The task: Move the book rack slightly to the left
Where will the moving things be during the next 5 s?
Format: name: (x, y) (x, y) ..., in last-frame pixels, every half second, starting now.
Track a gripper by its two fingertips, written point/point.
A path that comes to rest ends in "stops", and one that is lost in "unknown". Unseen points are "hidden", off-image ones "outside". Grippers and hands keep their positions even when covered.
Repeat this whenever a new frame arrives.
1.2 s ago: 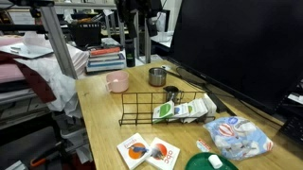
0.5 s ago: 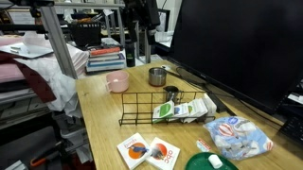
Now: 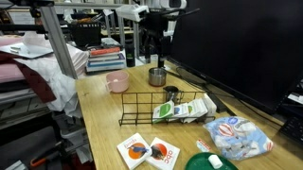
gripper: (160, 67)/(148, 59) (161, 68)/(149, 59) (163, 80)/(153, 69) (167, 92)/(160, 80) (167, 99)/(161, 87) (167, 105)/(163, 92) (168, 106)/(164, 94) (166, 103)/(164, 97) (164, 100)/(164, 99) (163, 101)/(162, 100) (160, 101)/(160, 100)

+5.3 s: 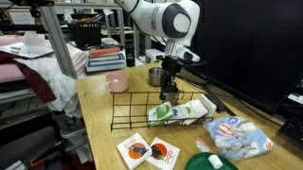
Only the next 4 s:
black wire book rack with small books: (163, 110) (164, 106) (165, 101) (161, 98) (157, 96) (155, 96) (159, 100) (162, 101) (165, 102)
gripper: (162, 99)/(161, 99) (166, 95)/(166, 94) (165, 90)/(164, 89) (161, 86)/(160, 86) (158, 83)/(157, 83) (156, 84)/(155, 83) (159, 87)/(158, 86) (163, 89)/(161, 88) (164, 89)/(162, 89)

